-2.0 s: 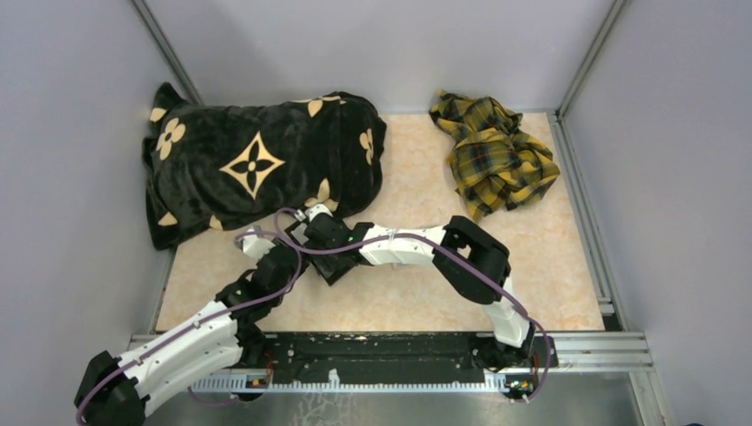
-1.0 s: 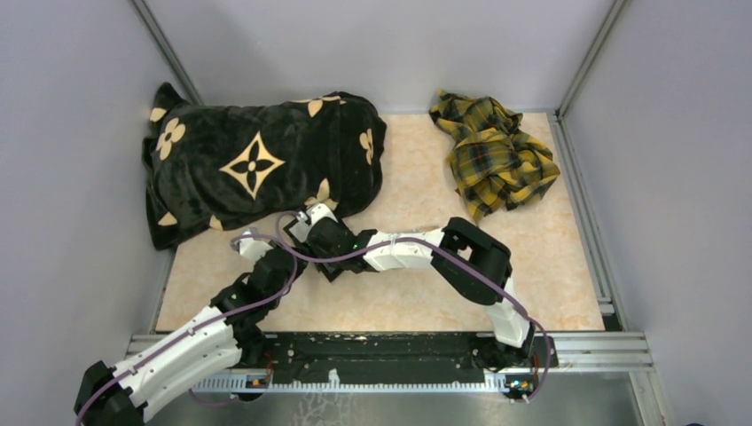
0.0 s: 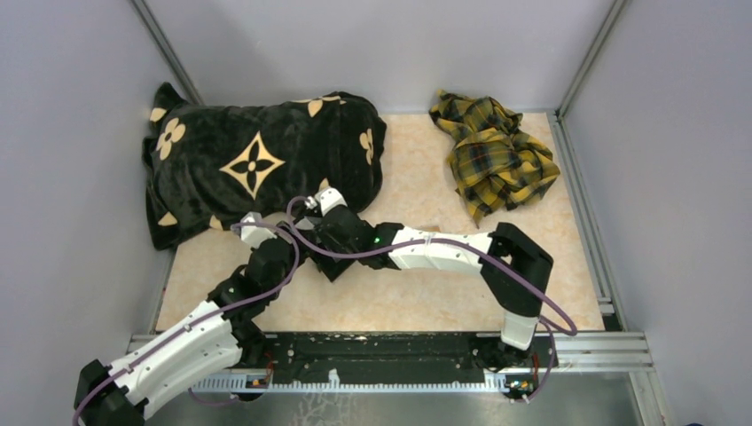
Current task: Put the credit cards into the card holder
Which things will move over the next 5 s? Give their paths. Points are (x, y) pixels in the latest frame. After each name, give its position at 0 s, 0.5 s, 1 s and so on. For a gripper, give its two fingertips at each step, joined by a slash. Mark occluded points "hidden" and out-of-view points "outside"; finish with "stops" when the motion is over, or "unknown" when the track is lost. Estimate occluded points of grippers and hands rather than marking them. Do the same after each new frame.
gold credit card with black stripe: hidden hidden hidden (334, 244) (355, 247) (379, 246) (390, 247) stops
robot's left gripper: (298, 243)/(314, 231) (314, 231)/(327, 224) (325, 228)/(326, 227) (328, 230)/(328, 230) (351, 237)/(351, 237) (378, 232)/(378, 232) (386, 233)/(386, 233) stops
robot's right gripper: (333, 243)/(347, 232) (332, 245)/(346, 234) (328, 248)/(343, 237) (344, 253)/(362, 242) (396, 255)/(407, 251) (416, 248)/(421, 247) (419, 238)/(425, 237) (421, 241)/(426, 240) (425, 240)/(430, 239) (433, 239)/(438, 238) (442, 236)/(447, 235)

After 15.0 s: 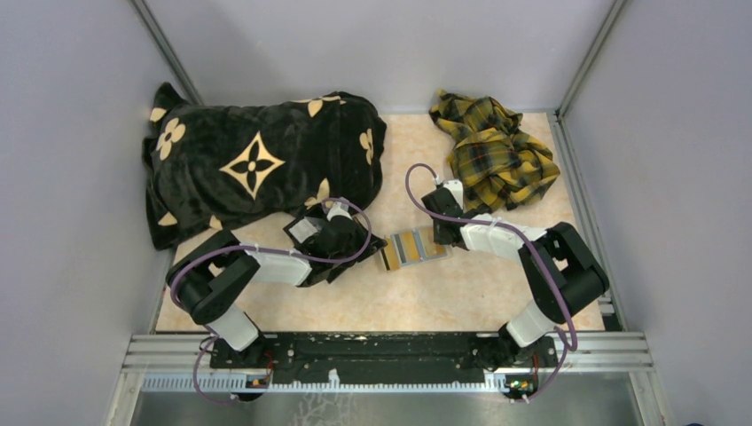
robot's left gripper: (386, 242)/(386, 242) (386, 240)/(386, 240) (387, 240)/(387, 240) (392, 235)/(392, 235) (396, 236)/(396, 236) (397, 241)/(397, 241) (391, 243)/(391, 243) (394, 241)/(394, 241) (404, 240)/(404, 240) (403, 242)/(403, 242) (392, 241)/(392, 241)

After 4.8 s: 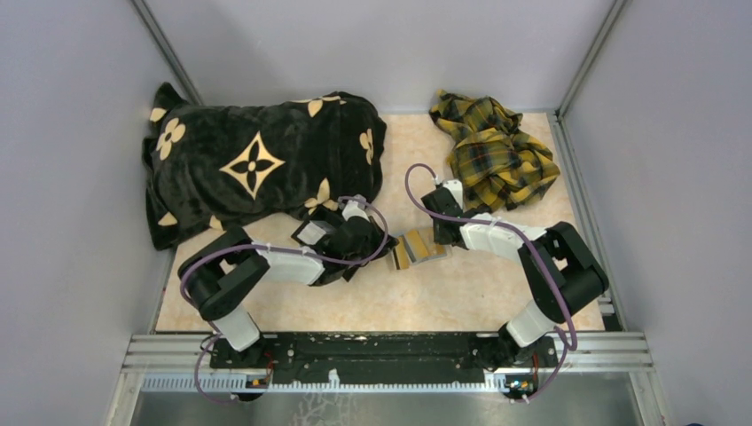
robot's right gripper: (444, 235)/(449, 235) (444, 235)/(449, 235) (444, 235)/(449, 235) (444, 235)/(449, 235) (444, 235)/(449, 235) (444, 235)/(449, 235) (445, 235)/(450, 235) (448, 237)/(453, 237) (442, 231)/(450, 231) (430, 232)/(438, 231) (423, 237)/(429, 236)

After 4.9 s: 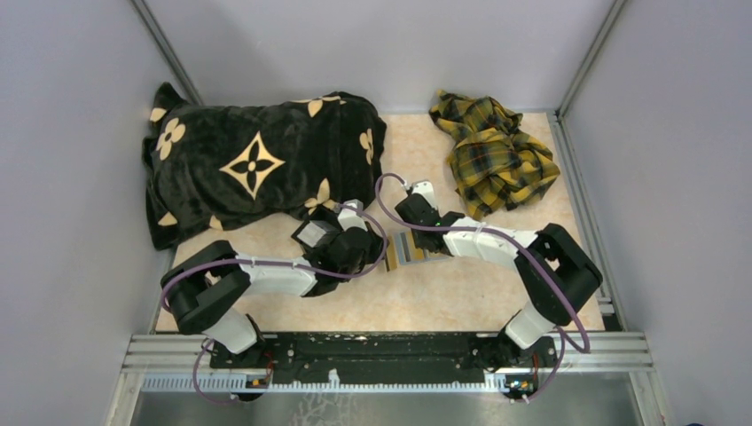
gold credit card with black stripe: (392, 253) (391, 252) (396, 252) (396, 251) (397, 250) (398, 248) (405, 243) (414, 239) (423, 238) stops
robot's left gripper: (387, 240)/(387, 240) (387, 238)/(387, 238) (390, 238)/(390, 238) (389, 238)/(389, 238) (388, 238)/(388, 238) (390, 235)/(390, 235) (397, 228)/(397, 228) (407, 225)/(407, 225) (416, 223)/(416, 223) (425, 225)/(425, 225) (423, 228)/(423, 228)
robot's right gripper: (423, 236)/(430, 235) (421, 238)/(428, 237) (420, 238)/(427, 237) (420, 238)/(427, 237) (420, 239)/(427, 238) (420, 239)/(427, 237) (421, 239)/(427, 238) (428, 236)/(435, 235) (440, 235)/(447, 235) (451, 233)/(458, 233) (446, 231)/(452, 231)

